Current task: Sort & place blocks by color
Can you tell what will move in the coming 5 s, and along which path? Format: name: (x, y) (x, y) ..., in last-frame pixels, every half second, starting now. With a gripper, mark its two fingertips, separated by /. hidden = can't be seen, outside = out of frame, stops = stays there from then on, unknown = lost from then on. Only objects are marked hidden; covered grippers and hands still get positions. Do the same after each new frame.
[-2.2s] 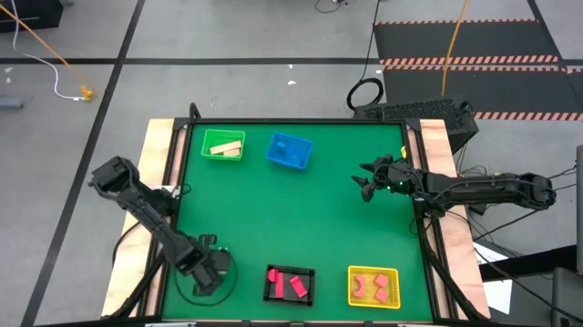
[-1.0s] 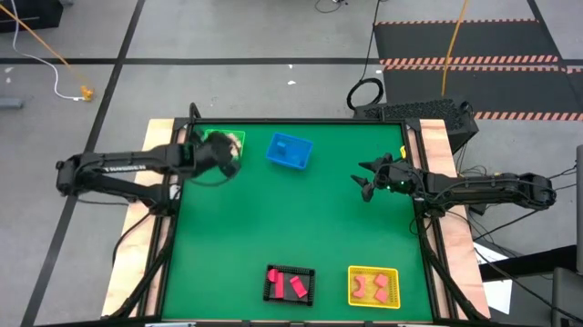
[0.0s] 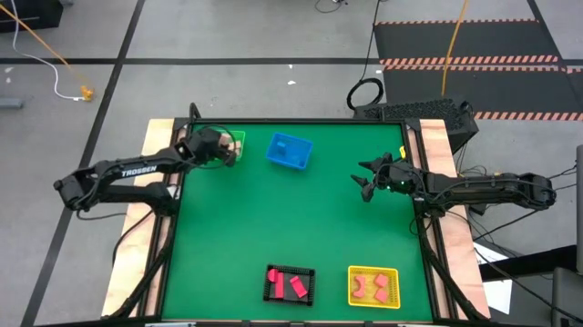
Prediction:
robot's left gripper: (222, 143)/(228, 146) (220, 140)/(230, 143) (226, 134)/(236, 140) (227, 147)/(235, 157) (228, 159)/(235, 171) (233, 170)/(239, 181) (233, 170)/(238, 182) (223, 152)/(232, 162) (220, 149)/(230, 157) stops

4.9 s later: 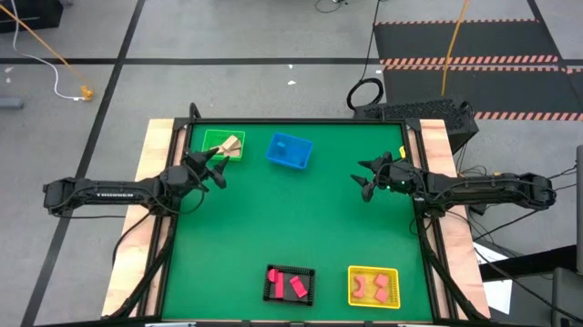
robot's right gripper: (350, 174)/(357, 163) (353, 168)/(357, 154) (361, 174)/(363, 159) (368, 175)/(369, 160) stops

